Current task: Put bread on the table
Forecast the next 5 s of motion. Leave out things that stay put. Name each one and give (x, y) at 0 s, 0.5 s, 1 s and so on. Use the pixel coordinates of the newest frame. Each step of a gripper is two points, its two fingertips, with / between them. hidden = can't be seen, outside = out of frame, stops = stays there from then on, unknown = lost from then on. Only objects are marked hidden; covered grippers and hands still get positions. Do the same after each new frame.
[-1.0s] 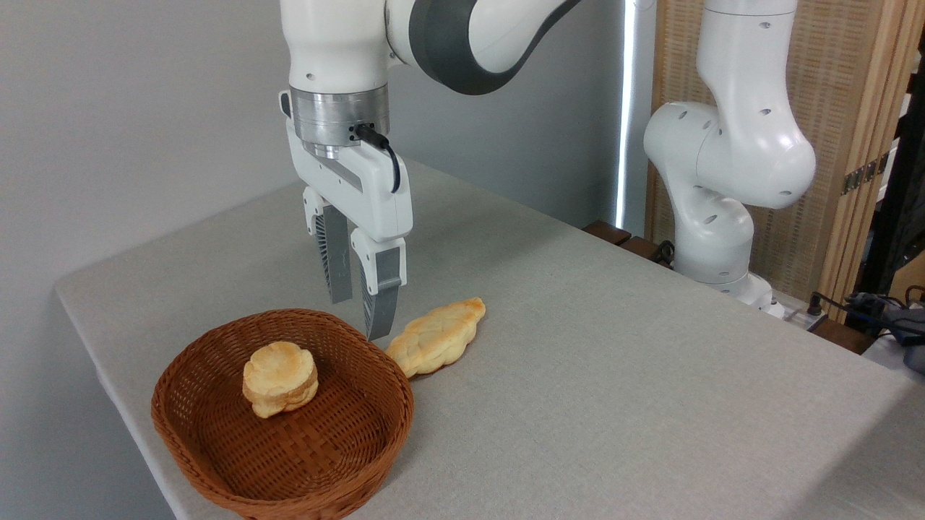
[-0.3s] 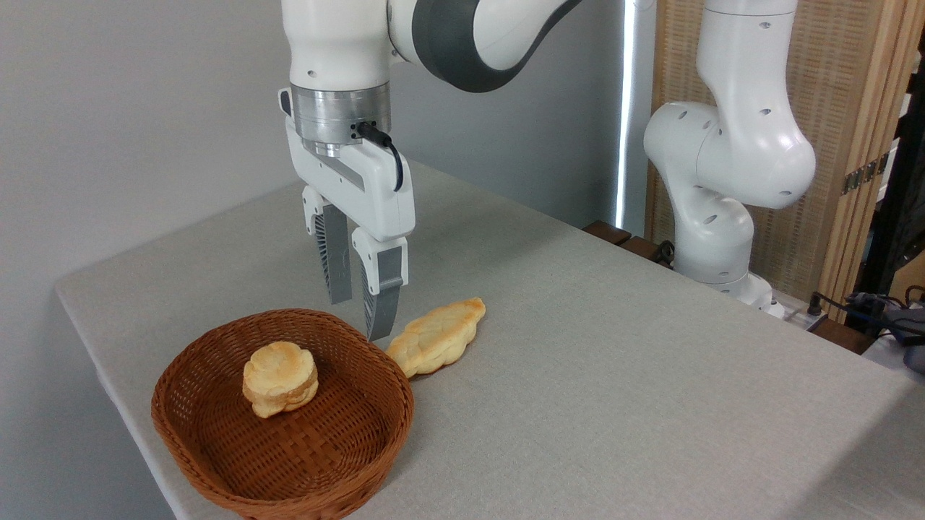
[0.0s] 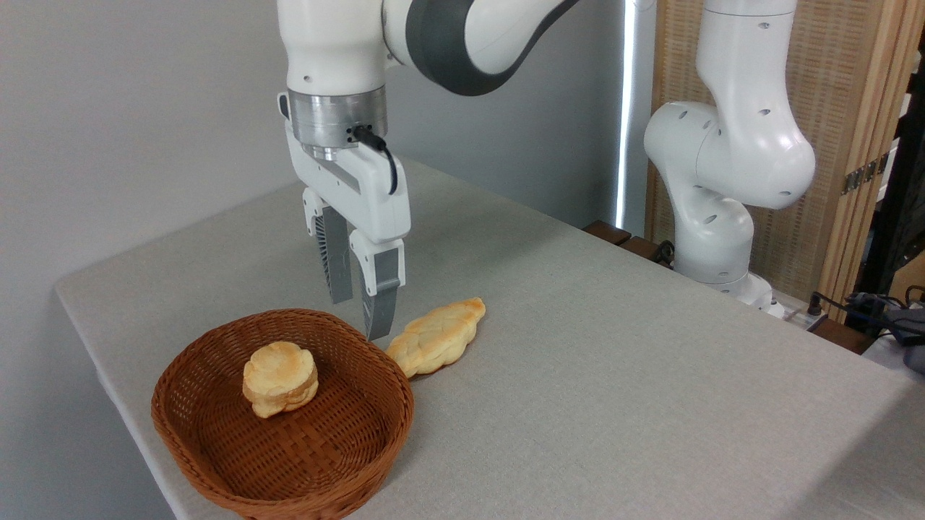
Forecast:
round bread pastry: (280, 378) (280, 378) (280, 378) (280, 378) (280, 378) (284, 382) (285, 385) (280, 383) (318, 345) (366, 298) (400, 278)
robot gripper: (341, 299)/(377, 337) (292, 322)/(323, 363) (262, 331)/(291, 374) (257, 345)/(288, 389) (264, 355)/(289, 396) (268, 363)/(293, 404) (270, 367)/(291, 402) (266, 365)/(286, 398) (302, 328)/(324, 359) (349, 284)/(374, 311) (383, 265)/(407, 289)

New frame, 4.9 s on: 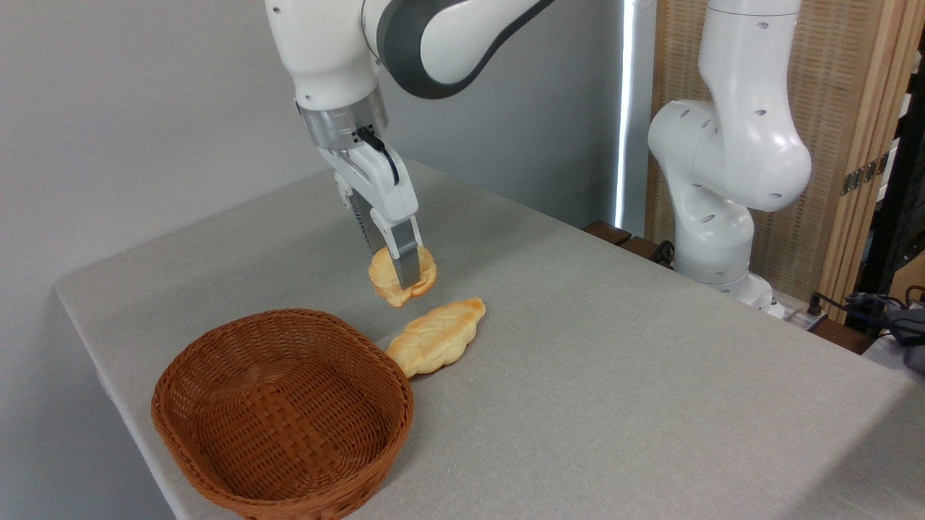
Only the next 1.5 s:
round bread pastry: (402, 273) (393, 297) (397, 304) (402, 303)
robot gripper: (384, 260)/(409, 285) (375, 283)/(401, 307) (357, 282)/(385, 313) (330, 271)/(362, 306)

